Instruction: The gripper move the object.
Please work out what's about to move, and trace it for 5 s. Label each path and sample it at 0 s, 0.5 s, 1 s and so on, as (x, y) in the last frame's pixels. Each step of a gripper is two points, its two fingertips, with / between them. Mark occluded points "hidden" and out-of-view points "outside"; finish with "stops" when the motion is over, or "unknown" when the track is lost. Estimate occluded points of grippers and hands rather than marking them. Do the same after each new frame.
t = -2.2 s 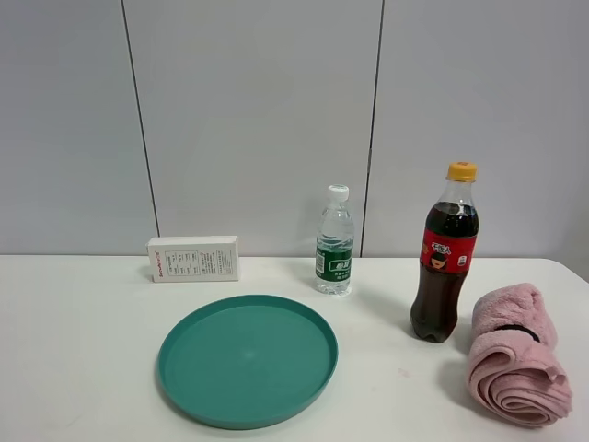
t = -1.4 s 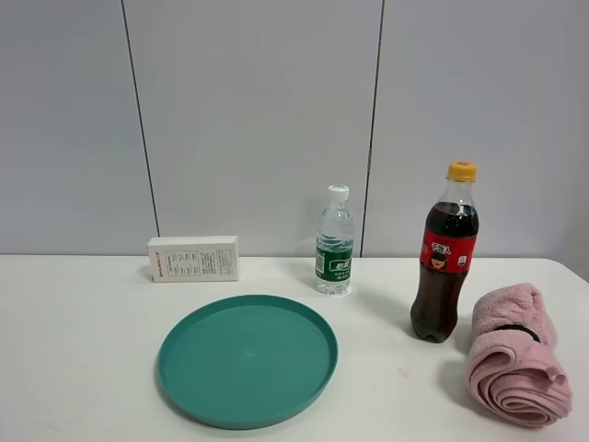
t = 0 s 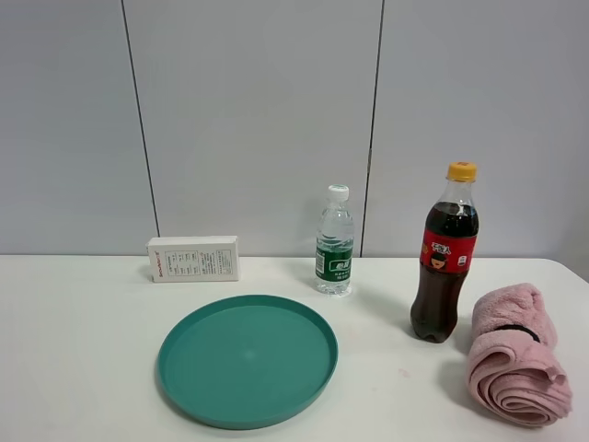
rolled pink towel with black band: (517, 355) (517, 355) (517, 355) (517, 355) (517, 355) (511, 355) (514, 355) (522, 353) (559, 267) (557, 164) (434, 65)
black robot gripper: outside outside outside (505, 316)/(587, 343) (496, 327)/(587, 361) (484, 346)/(574, 377) (491, 353)/(551, 375) (504, 352)/(530, 364) (554, 233)/(565, 251) (542, 122)/(556, 144) (383, 53)/(422, 72)

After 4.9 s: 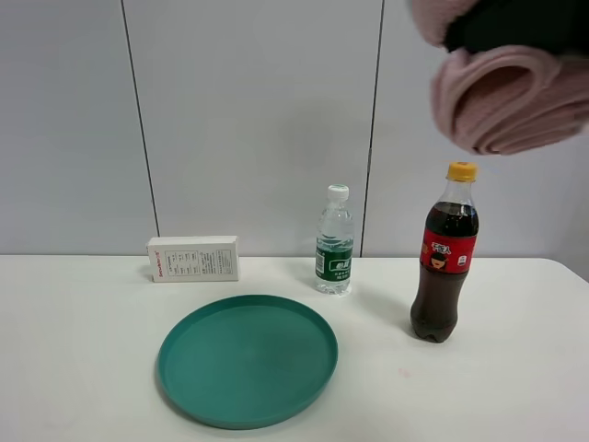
rolled pink towel with black band: (504, 64) (234, 84) (74, 180) (60, 300) (73, 343) (78, 346) (78, 350) stops
black robot gripper: (448, 50)/(488, 70) (197, 80)/(234, 95) (58, 180)/(90, 194) (47, 295)/(76, 310) (60, 340)/(89, 355) (66, 344)/(95, 358) (59, 326)/(108, 344) (51, 286)/(126, 307) (119, 87)/(201, 83) outside outside

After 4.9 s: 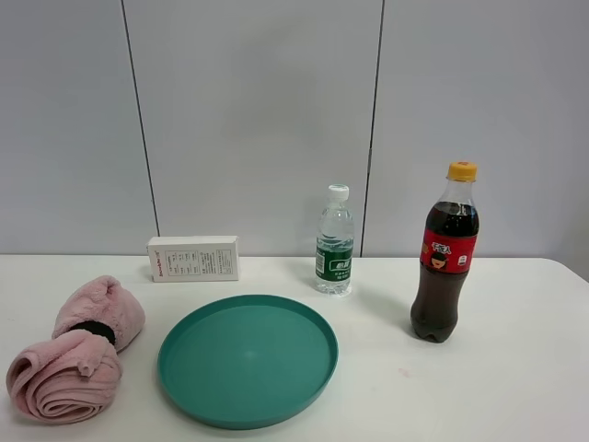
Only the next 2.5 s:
black robot gripper: outside (448, 79)/(532, 60) (466, 112)/(556, 104) outside outside outside

